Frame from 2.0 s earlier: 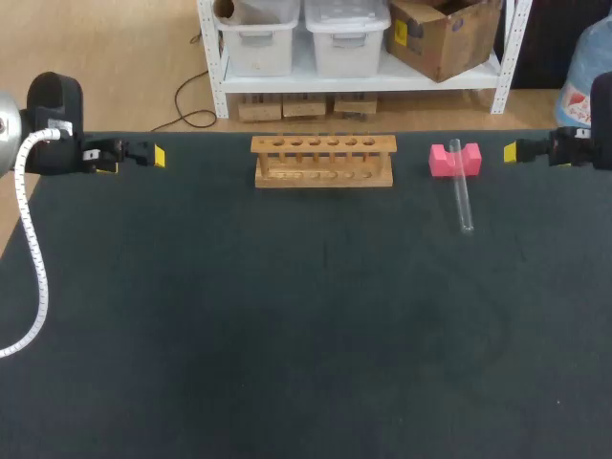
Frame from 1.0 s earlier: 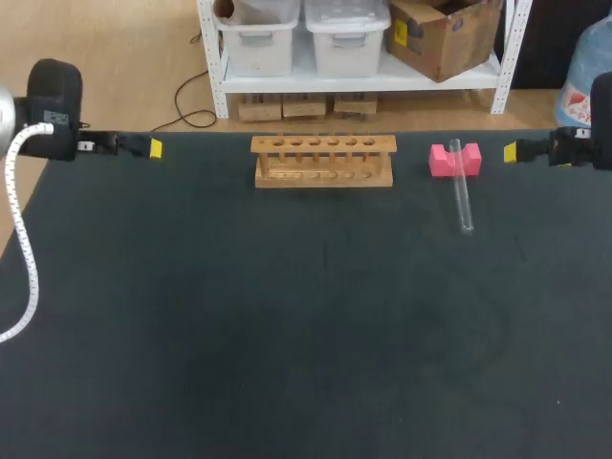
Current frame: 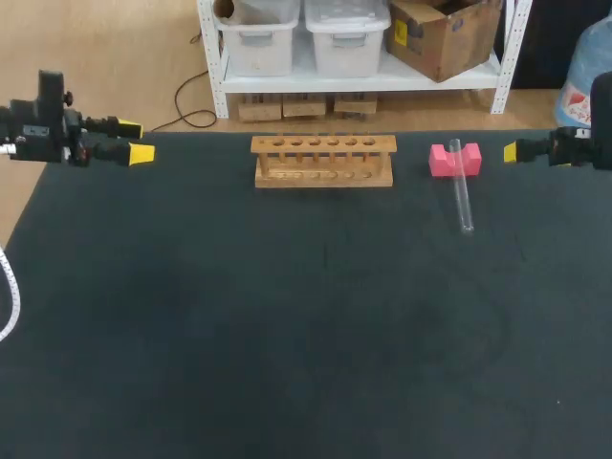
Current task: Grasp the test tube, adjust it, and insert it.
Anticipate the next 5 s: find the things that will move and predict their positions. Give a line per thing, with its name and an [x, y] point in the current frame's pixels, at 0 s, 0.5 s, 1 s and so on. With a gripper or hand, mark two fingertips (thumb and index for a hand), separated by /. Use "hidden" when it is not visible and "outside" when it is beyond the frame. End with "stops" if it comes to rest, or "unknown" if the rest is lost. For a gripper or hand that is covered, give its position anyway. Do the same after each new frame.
robot's left gripper: [138, 133]/[148, 153] [153, 134]/[160, 156] stops
robot's right gripper: [508, 157]/[551, 160] [508, 157]/[551, 160] [508, 157]/[551, 160] [513, 161]/[556, 161] [494, 154]/[539, 148] [472, 164]/[519, 155] [457, 180]/[506, 171] [442, 191]/[491, 182] [439, 195]/[487, 185] [440, 198]/[483, 189] [447, 202]/[477, 197]

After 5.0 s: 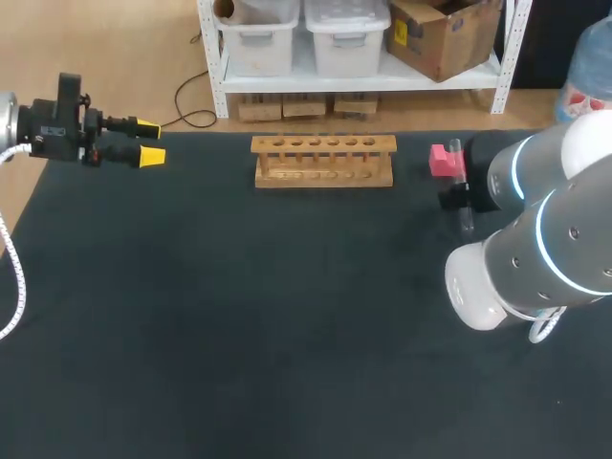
clear glass test tube: [461, 186] [461, 186] [461, 186] [462, 186] [453, 178] [437, 164] [422, 151] [391, 144] [372, 144] [361, 146] [359, 148]
robot's right gripper: [447, 202]/[477, 197] [451, 204]/[475, 201] [455, 203]/[475, 200] [460, 203]/[471, 201] [464, 197]/[475, 196] [463, 186]/[475, 184] [426, 170]/[439, 167] [390, 164]/[402, 162] [371, 161]/[383, 160] [360, 164]/[372, 163] [358, 165]/[370, 164]

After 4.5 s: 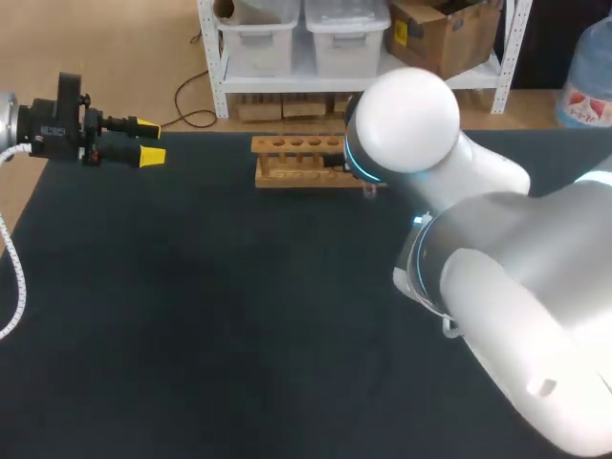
clear glass test tube: [361, 146] [359, 148] [358, 150] [358, 150] [362, 147] [367, 143] [376, 135] [384, 134] [386, 135] [387, 136] [385, 141]
human hand: outside outside outside outside outside outside outside outside outside [415, 75]/[391, 86] [404, 86]/[375, 110]
robot's right gripper: [360, 164]/[372, 163] [358, 165]/[370, 164] [355, 170]/[367, 169] [354, 175]/[366, 173] [356, 173]/[367, 172] [362, 167]/[374, 166] [371, 158]/[383, 157] [375, 162]/[388, 161] [381, 161]/[393, 161] stops

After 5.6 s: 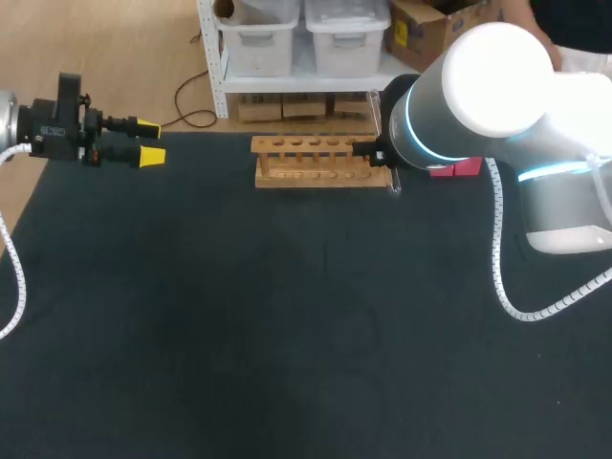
clear glass test tube: [384, 142] [379, 143] [372, 143] [363, 143] [357, 144] [355, 147] [354, 147] [355, 145] [360, 144] [369, 145] [372, 146]
human hand: outside [600, 44]/[607, 54] outside outside outside outside outside outside outside [589, 81]/[571, 86] [481, 103]/[455, 112]
robot's right gripper: [381, 161]/[393, 161] [380, 160]/[393, 159] [366, 162]/[379, 162] [358, 163]/[370, 162] [356, 161]/[368, 161] [353, 166]/[365, 166] [353, 169]/[364, 169] [350, 165]/[362, 164] [358, 163]/[371, 163] [368, 163]/[381, 163] [370, 164]/[383, 164]

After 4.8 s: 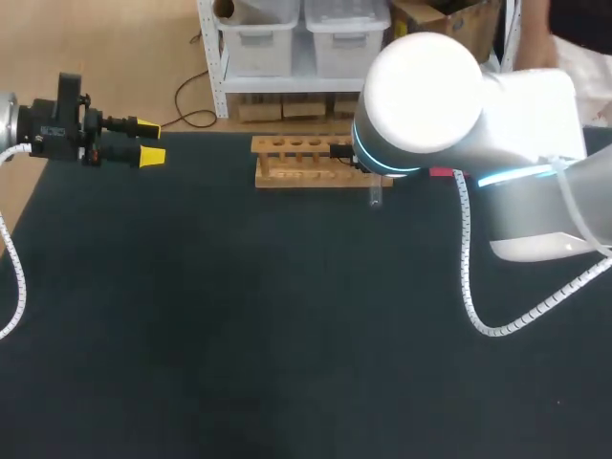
clear glass test tube: [372, 146] [372, 146] [371, 148] [371, 148] [370, 150] [366, 150] [361, 149] [357, 148] [354, 148] stops
human hand: [531, 105]/[507, 120] [406, 100]/[378, 100] [402, 103]/[373, 107] [484, 88]/[455, 98] outside outside outside outside outside outside outside
robot's right gripper: [370, 164]/[383, 164] [370, 164]/[383, 164] [370, 164]/[384, 164] [370, 164]/[383, 164] [370, 164]/[383, 164] [361, 164]/[373, 163] [353, 166]/[366, 165] [352, 167]/[364, 166] [351, 169]/[363, 168] [350, 175]/[362, 174] [349, 178]/[361, 176]

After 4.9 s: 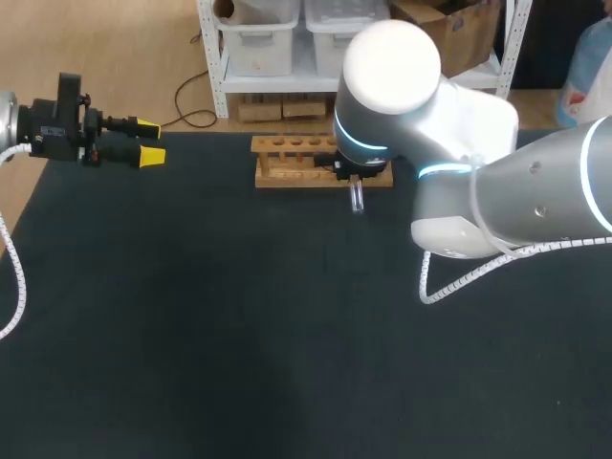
clear glass test tube: [352, 153] [355, 142] [359, 130] [365, 111] [366, 96] [367, 84] [370, 82] [370, 80] [365, 72] [359, 69] [359, 77]
robot's right gripper: [350, 178]/[361, 176] [345, 174]/[357, 173] [355, 156]/[368, 156] [360, 140]/[373, 140] [359, 118]/[372, 117] [365, 105]/[377, 104] [366, 104]/[379, 103] [367, 100]/[380, 99] [356, 89]/[369, 87] [355, 86]/[367, 85] [354, 90]/[367, 90]

